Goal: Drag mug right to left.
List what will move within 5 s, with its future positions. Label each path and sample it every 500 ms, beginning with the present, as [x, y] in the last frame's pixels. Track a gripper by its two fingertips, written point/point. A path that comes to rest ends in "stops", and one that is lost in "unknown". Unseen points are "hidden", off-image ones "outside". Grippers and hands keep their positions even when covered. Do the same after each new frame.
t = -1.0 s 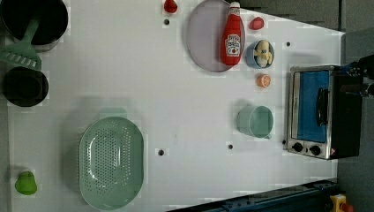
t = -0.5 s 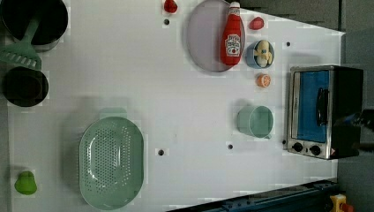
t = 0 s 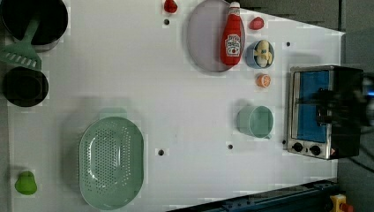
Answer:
green mug: [255, 121] [255, 121] [255, 121] [254, 121] [250, 121] [236, 120] [223, 122] [209, 123] [196, 121] [181, 120] [169, 121]
black robot gripper: [297, 101]/[317, 119] [244, 126]/[264, 131] [238, 125]/[254, 127] [241, 123]/[248, 125] [236, 120]/[242, 122] [221, 122]/[227, 124] [207, 121]/[213, 123] [192, 118]/[198, 121] [178, 119]/[184, 121] [162, 122]/[169, 124] [148, 118]/[155, 120]

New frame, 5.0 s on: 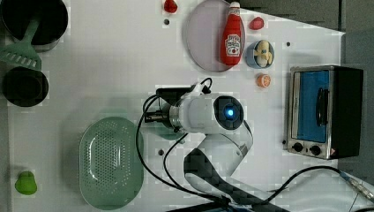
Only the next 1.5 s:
black robot gripper: [147, 118]/[154, 120] [158, 114]/[171, 117] [252, 93]/[271, 103] outside

